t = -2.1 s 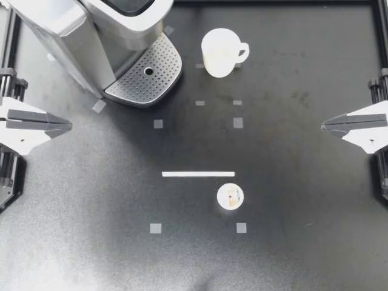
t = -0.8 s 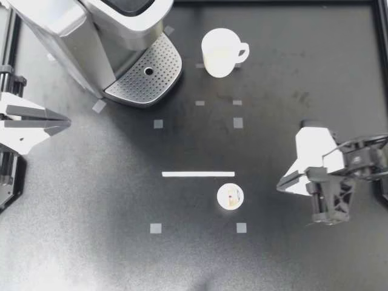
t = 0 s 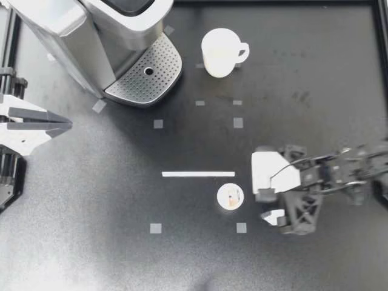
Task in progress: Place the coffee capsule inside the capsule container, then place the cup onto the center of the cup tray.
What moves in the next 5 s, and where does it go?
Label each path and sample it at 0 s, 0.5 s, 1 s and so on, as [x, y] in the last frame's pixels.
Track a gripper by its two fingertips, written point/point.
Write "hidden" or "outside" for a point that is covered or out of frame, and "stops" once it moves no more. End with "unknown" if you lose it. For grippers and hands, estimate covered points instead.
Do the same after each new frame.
coffee capsule: [230, 197] [230, 197] [230, 197] [230, 196] [228, 194] [225, 190] [233, 187] [239, 186] stops
robot's left gripper: [66, 121]/[65, 128] [66, 122]/[66, 128] [66, 122]/[66, 128] [67, 123]/[66, 129] [67, 124]/[67, 130] [98, 117]/[98, 123] [135, 84]/[136, 90] [144, 49]/[145, 55] [138, 43]/[139, 47] [135, 38]/[137, 42] [133, 29]/[135, 33]
robot's right gripper: [266, 222]/[263, 177] [247, 221]/[244, 176] [238, 221]/[234, 176] [233, 213]/[230, 174] [231, 207]/[229, 180] [226, 200]/[227, 172] [236, 197]/[238, 170] [243, 196]/[244, 169] stops

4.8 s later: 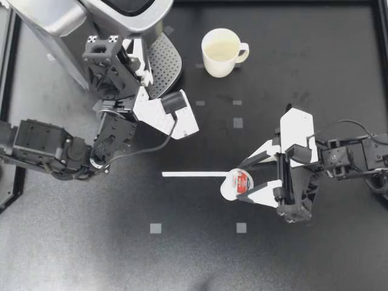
coffee capsule: [236, 184] [236, 184] [235, 184] [233, 183] [229, 179] [222, 157] [208, 98] [192, 23] [170, 7] [159, 9] [155, 11]
coffee machine lid: [127, 8] [125, 6] [121, 3] [119, 2] [114, 2] [109, 1] stops
robot's left gripper: [133, 31]/[135, 35] [130, 20]/[132, 23] outside outside outside outside outside outside stops
robot's right gripper: [242, 194]/[243, 167] [241, 195]/[242, 167] [240, 194]/[241, 167] [238, 193]/[239, 165] [237, 190]/[237, 161] [235, 187]/[234, 157] [220, 106]/[225, 72] [197, 27]/outside [170, 19]/outside [161, 22]/outside [154, 25]/outside

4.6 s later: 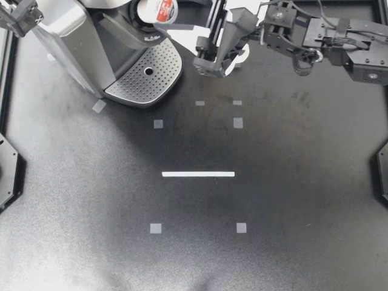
coffee capsule: [158, 10] [155, 11] [152, 12] [150, 13] [149, 13] [149, 13] [149, 13] hidden hidden hidden hidden
coffee machine lid: [106, 1] [106, 1] [106, 1] [106, 1] [106, 1] [106, 1] [109, 1] [120, 3] [124, 5] [126, 7] [127, 8]
robot's left gripper: outside outside outside outside outside outside outside outside outside [122, 14]/[125, 18] outside
robot's right gripper: [160, 23]/outside [154, 26]/outside [145, 34]/outside [144, 31]/outside [163, 50]/outside [196, 62]/[205, 25] [207, 62]/[217, 25] [215, 68]/[224, 30] [216, 73]/[225, 34] [218, 77]/[226, 38] [230, 58]/[240, 21]

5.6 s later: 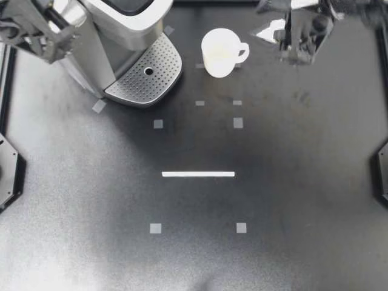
white mug: [222, 53] [222, 53] [222, 53] [222, 53] [222, 53] [222, 53] [222, 53] [218, 54] [206, 55] [189, 57] [171, 58]
robot's left gripper: outside outside outside outside outside outside outside outside outside outside/[69, 1] outside/[67, 2]
robot's right gripper: [255, 34]/[260, 4] [255, 43]/[254, 18] [246, 50]/[246, 16] [248, 58]/[247, 26] [246, 62]/[246, 32] [243, 67]/[242, 39] [241, 57]/[241, 48] [240, 56]/[240, 51] [221, 63]/[221, 58] [199, 62]/[199, 57] [189, 61]/[189, 57]

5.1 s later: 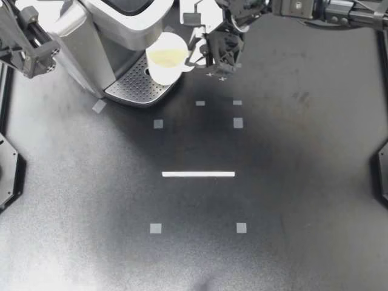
white mug: [168, 59] [163, 60] [159, 60] [155, 61] stops
robot's left gripper: outside/[67, 1] outside/[67, 3] outside/[67, 2] outside/[67, 3] outside/[70, 4] outside outside outside outside outside outside
robot's right gripper: [188, 61]/[188, 56] [181, 63]/[180, 58] [179, 63]/[179, 58] [175, 78]/[174, 49] [180, 77]/[181, 49] [215, 82]/[218, 52] [231, 108]/[233, 88] [231, 109]/[233, 92] [231, 108]/[233, 91] [230, 108]/[232, 91] [230, 112]/[231, 95]

